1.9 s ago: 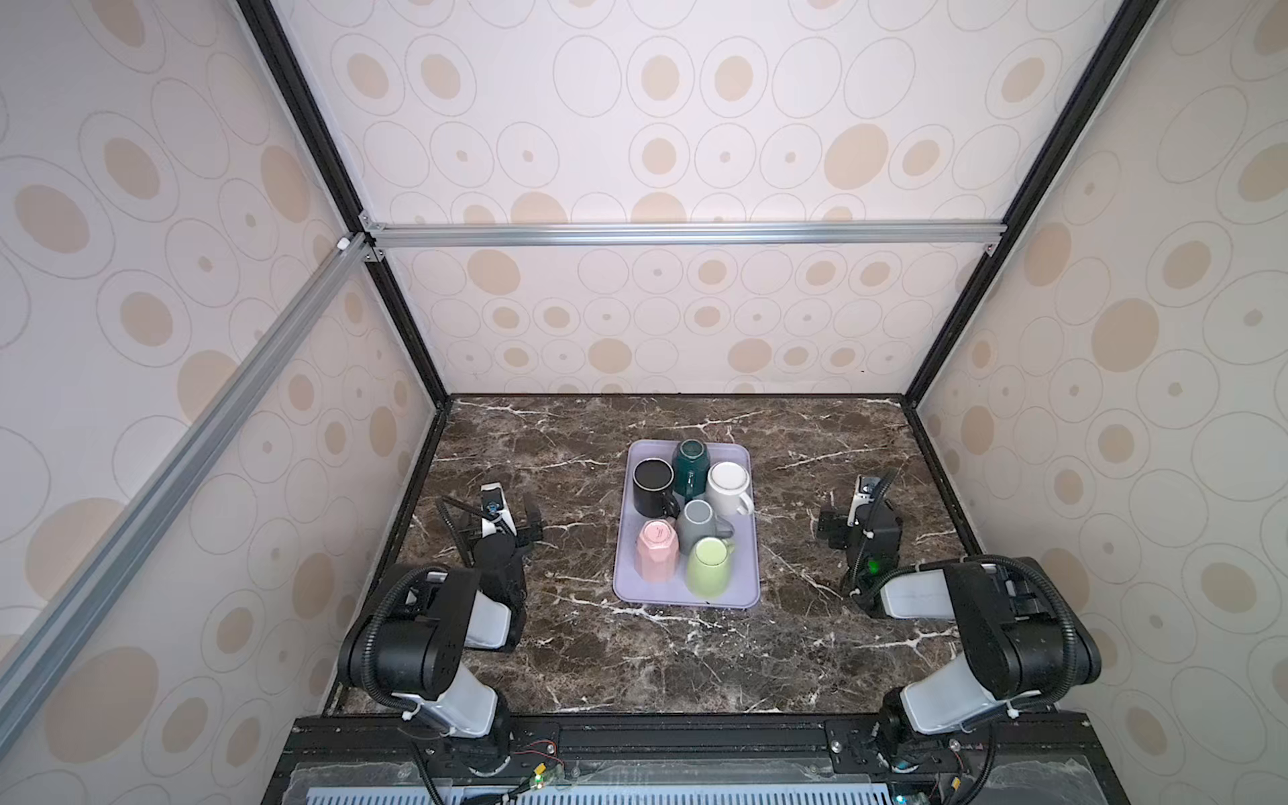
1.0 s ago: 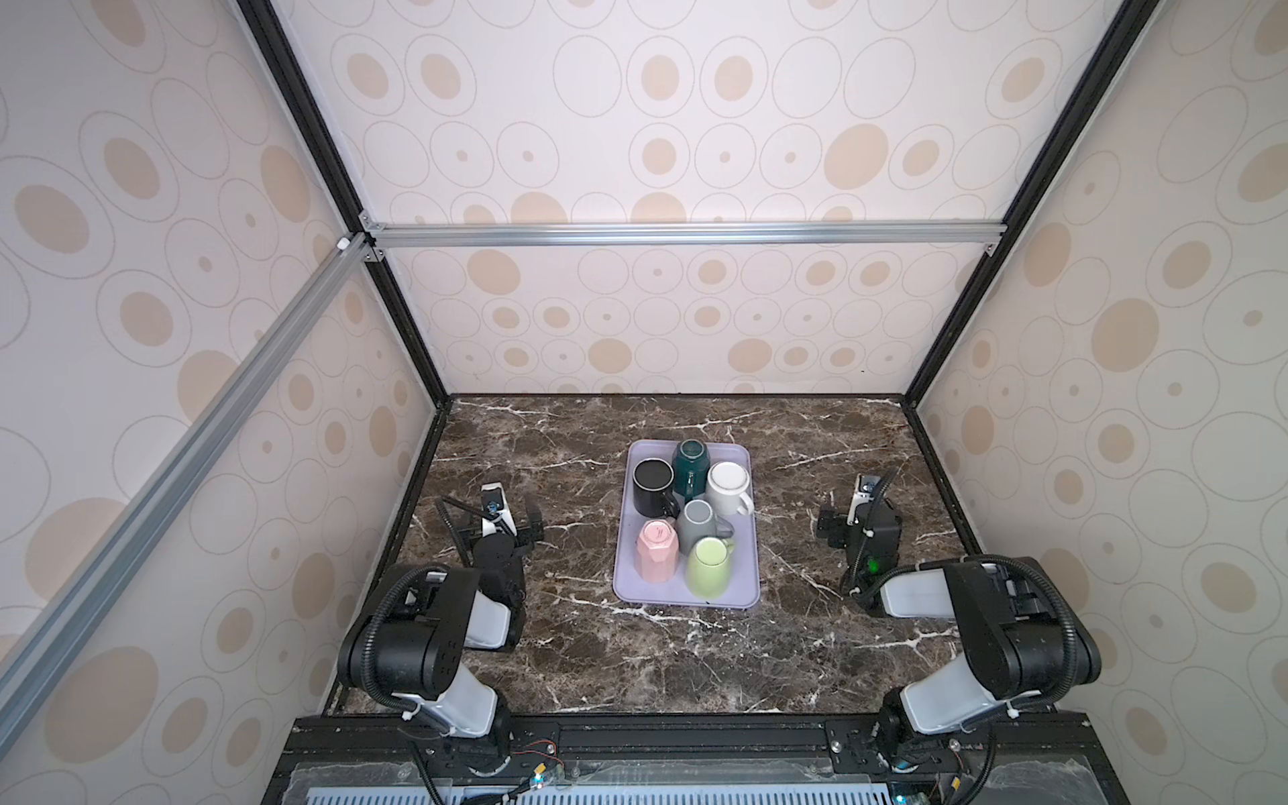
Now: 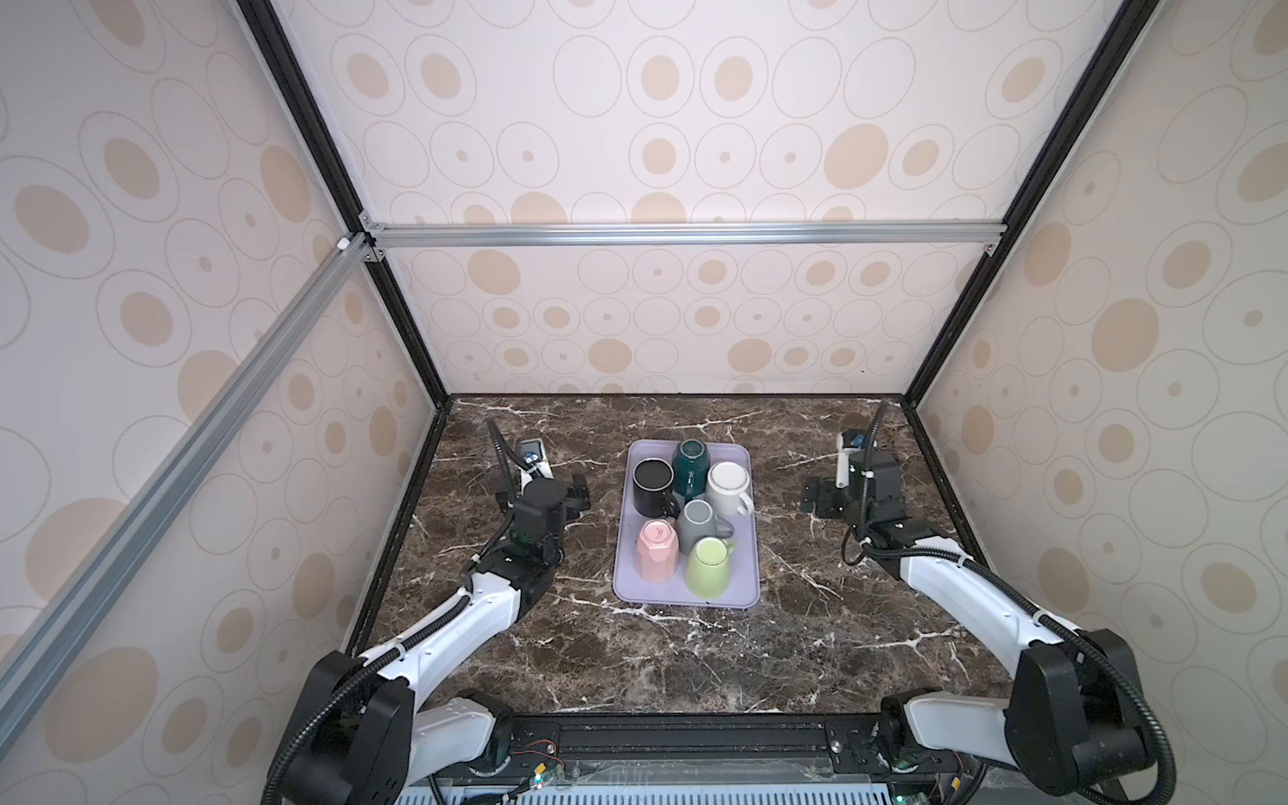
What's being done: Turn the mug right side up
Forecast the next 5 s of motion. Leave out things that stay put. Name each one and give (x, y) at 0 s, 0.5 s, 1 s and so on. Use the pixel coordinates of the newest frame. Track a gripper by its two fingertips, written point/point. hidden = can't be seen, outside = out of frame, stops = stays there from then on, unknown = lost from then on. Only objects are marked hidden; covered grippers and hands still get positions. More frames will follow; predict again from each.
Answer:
robot's left gripper: (518, 477)/(573, 467) (546, 505)/(600, 501) (550, 506)/(603, 503) (553, 507)/(606, 505) (550, 506)/(604, 504) (548, 509)/(601, 507) (544, 515)/(598, 512) (544, 516)/(597, 513) (544, 520)/(598, 517) (545, 520)/(598, 516) (565, 516)/(615, 513)
robot's right gripper: (805, 478)/(856, 479) (739, 518)/(785, 507) (737, 503)/(769, 492) (739, 493)/(761, 484) (738, 496)/(755, 489) (740, 498)/(754, 491) (739, 497)/(753, 490) (741, 498)/(747, 495) (742, 497)/(747, 495) (750, 489)/(756, 487) (752, 485)/(758, 484)

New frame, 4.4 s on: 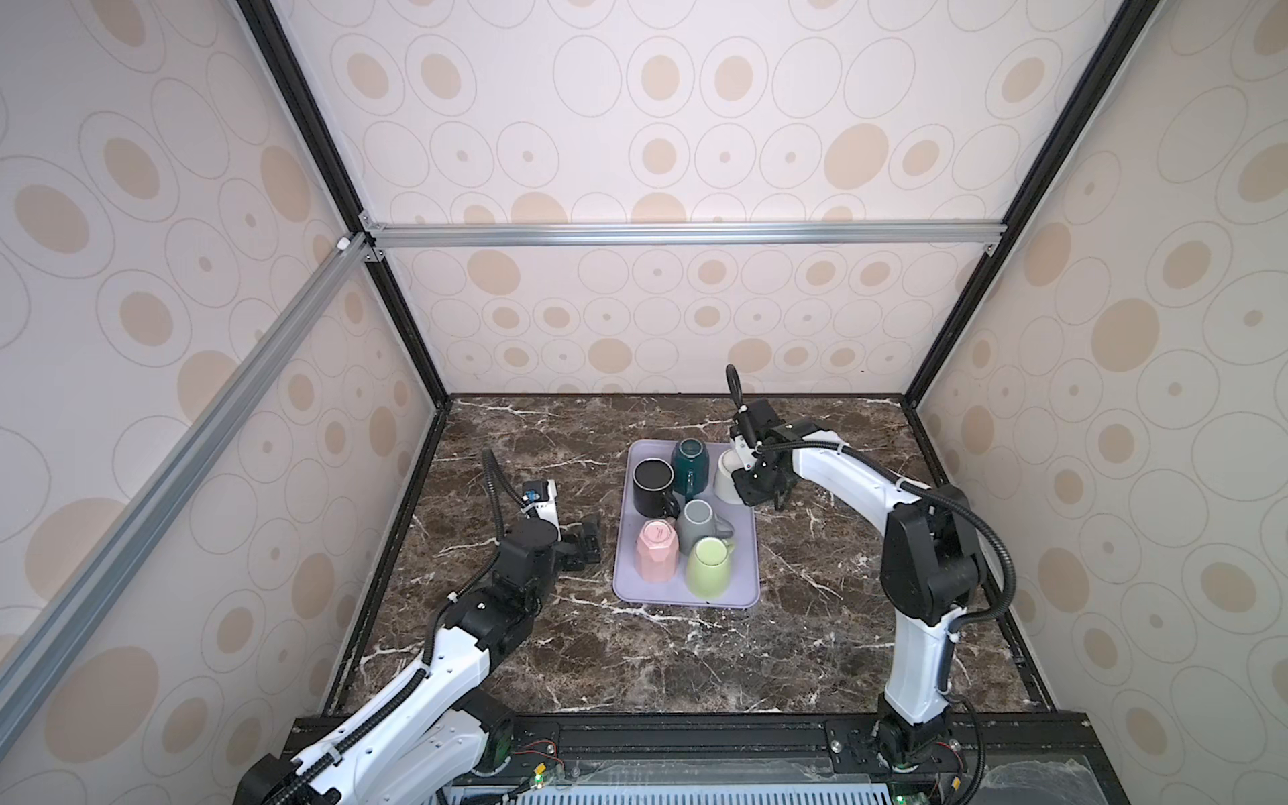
white mug with red interior: (737, 477) (733, 468) (729, 458) (724, 449) (711, 444) (695, 442) (685, 447) (688, 441) stops
robot's left gripper: (545, 520)/(598, 517) (560, 517)/(611, 514) (592, 504)/(637, 502) (623, 497)/(659, 496) (656, 500)/(681, 501) (672, 488)/(687, 491) (686, 484)/(696, 485) (688, 477)/(690, 477) stops
robot's right gripper: (747, 493)/(753, 491) (754, 486)/(760, 485) (745, 478)/(750, 479) (730, 481)/(734, 481) (716, 478)/(719, 479) (705, 479)/(707, 478) (693, 486)/(695, 486) (695, 479)/(698, 479) stops

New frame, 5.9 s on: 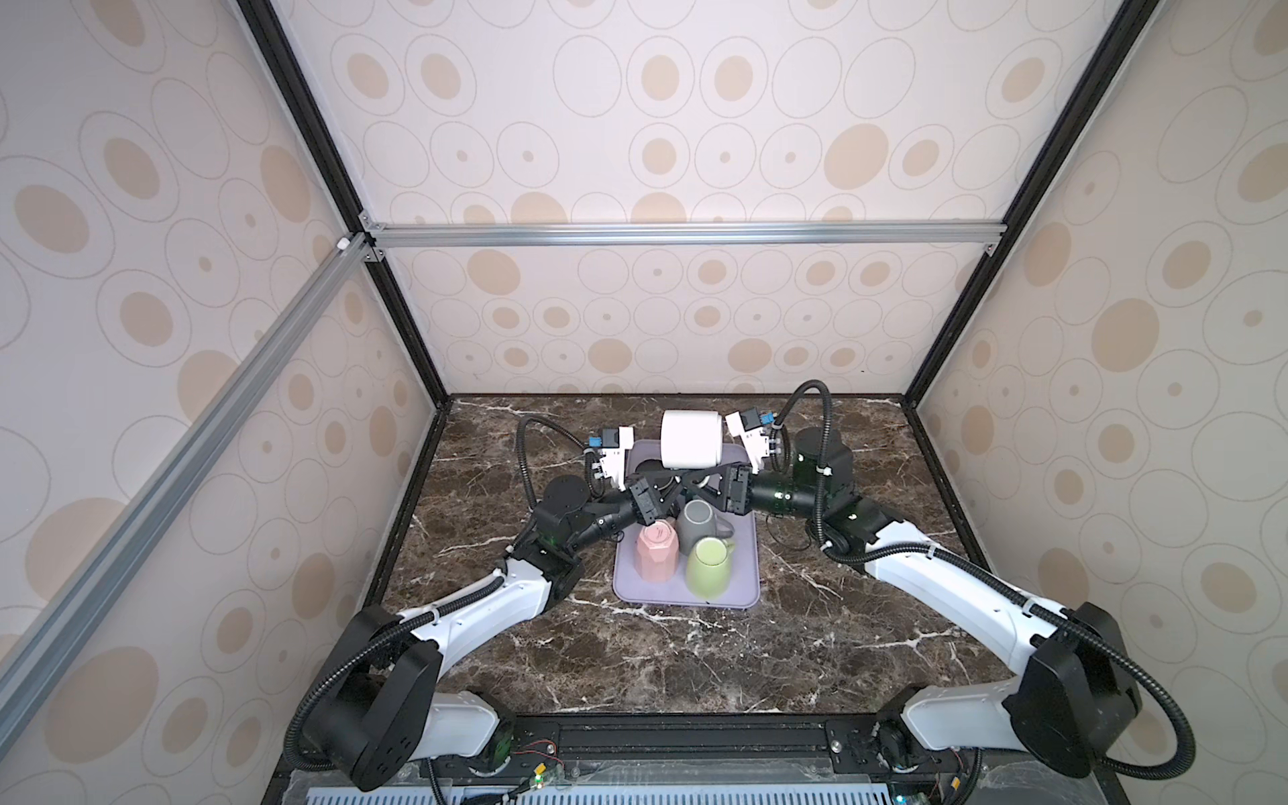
white mug with red interior: (690, 441) (689, 442) (686, 441) (680, 439) (663, 441) (618, 442) (597, 446) (594, 451) (588, 461) (583, 467) (579, 469)
robot's left gripper: (686, 474)/(690, 474) (682, 475)/(687, 475) (675, 472)/(680, 472) (669, 470)/(675, 470) (653, 470)/(660, 470) (597, 467)/(605, 466) (580, 479)/(588, 478) (575, 477)/(583, 476) (571, 484)/(579, 484) (561, 484)/(569, 484) (551, 487)/(573, 488)
robot's right gripper: (685, 482)/(690, 480) (684, 483)/(693, 480) (685, 489)/(701, 484) (689, 492)/(708, 488) (704, 498)/(729, 495) (734, 523)/(765, 523) (753, 557)/(788, 557) (756, 562)/(791, 563) (754, 565)/(791, 566) stops

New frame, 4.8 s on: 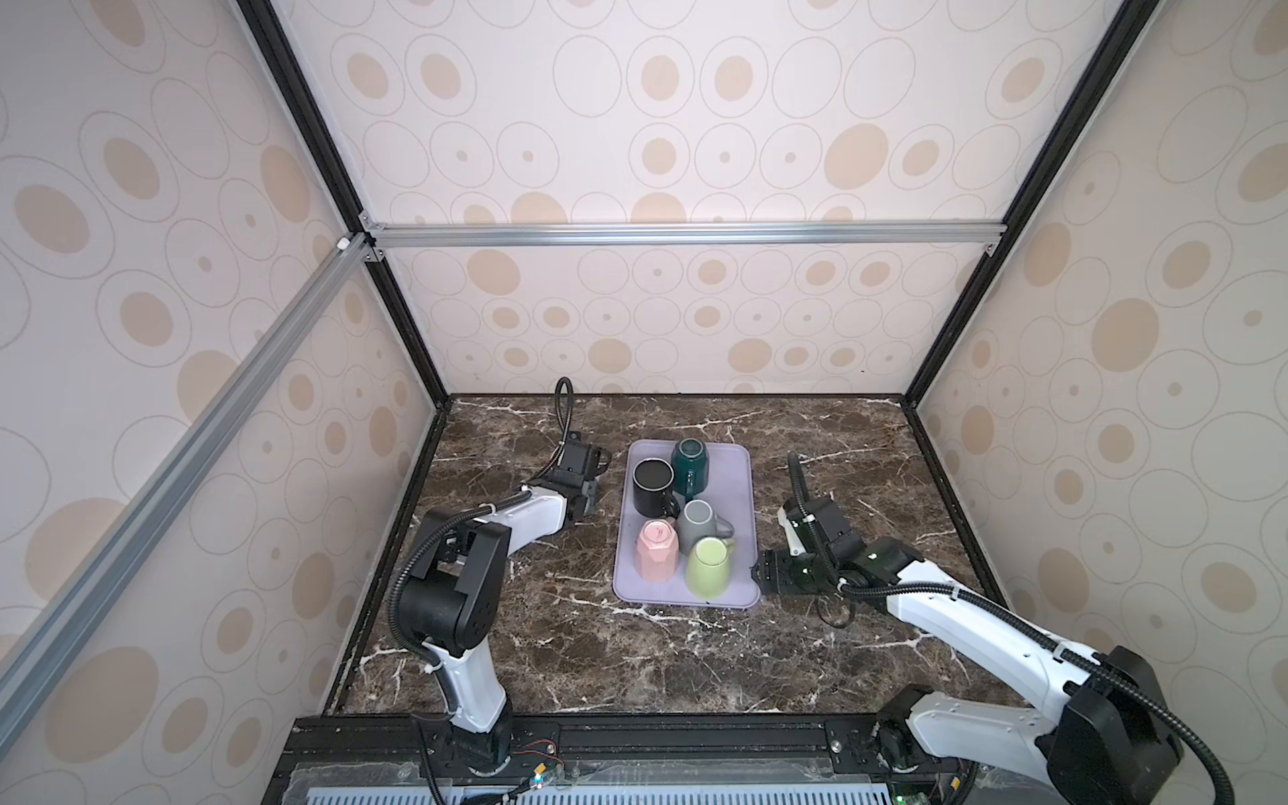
light green mug: (708, 566) (708, 566) (708, 566) (708, 566) (708, 566) (708, 566) (700, 572) (688, 572) stops
robot's left gripper: (560, 488)/(568, 488) (541, 481)/(582, 482) (533, 466)/(585, 462) (554, 491)/(606, 490) (552, 498)/(604, 496) (562, 501)/(612, 500) stops
robot's right gripper: (751, 572)/(788, 572) (749, 572)/(786, 572) (748, 563)/(785, 563) (731, 525)/(768, 526) (727, 520)/(763, 519) (723, 528)/(759, 527) (730, 544)/(766, 543) (725, 564)/(761, 559) (716, 579)/(752, 571) (705, 583)/(745, 572) (694, 582)/(740, 569)

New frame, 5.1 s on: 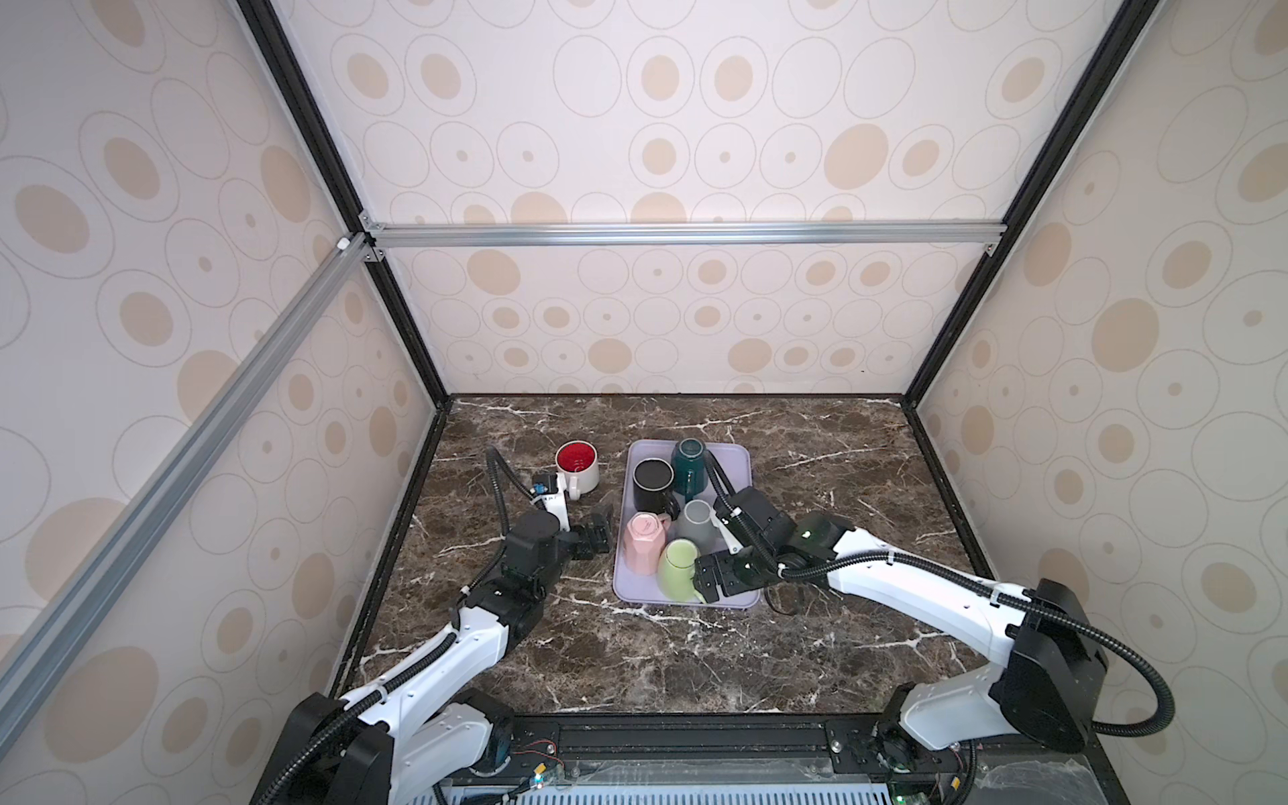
robot's right gripper: (693, 582)/(739, 570) (684, 583)/(719, 572) (683, 582)/(708, 572) (687, 581)/(703, 574) (687, 583)/(701, 576) (692, 582)/(702, 576) (696, 582)/(706, 577) (702, 579)/(708, 575) stops

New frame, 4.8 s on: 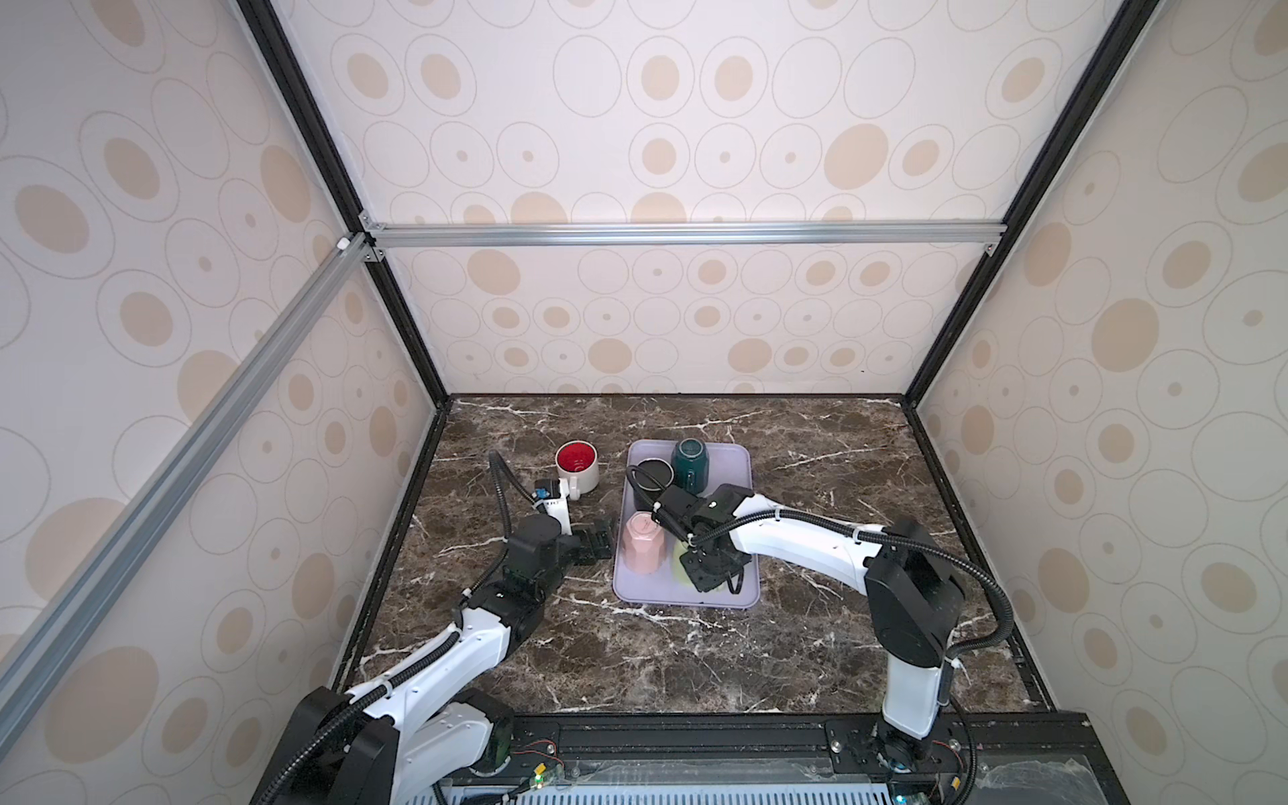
light green mug: (692, 561) (694, 561) (696, 560) (695, 555) (690, 542) (688, 528) (690, 526) (692, 505) (694, 493) (699, 471) (687, 465)
robot's left gripper: (568, 518)/(615, 515) (570, 518)/(616, 516) (570, 518)/(616, 516) (572, 519)/(618, 516) (573, 519)/(619, 516) (579, 519)/(624, 517) (576, 510)/(621, 510) (598, 514)/(635, 520) (603, 512)/(634, 524) (616, 512)/(644, 522) (635, 500)/(657, 516)
robot's right gripper: (709, 574)/(714, 571) (709, 573)/(715, 570) (711, 574)/(716, 571) (712, 571)/(718, 568) (708, 562)/(713, 560) (707, 550)/(712, 547) (707, 558)/(712, 556) (706, 537)/(710, 535) (706, 526)/(711, 524) (711, 504)/(716, 503) (697, 500)/(701, 499)

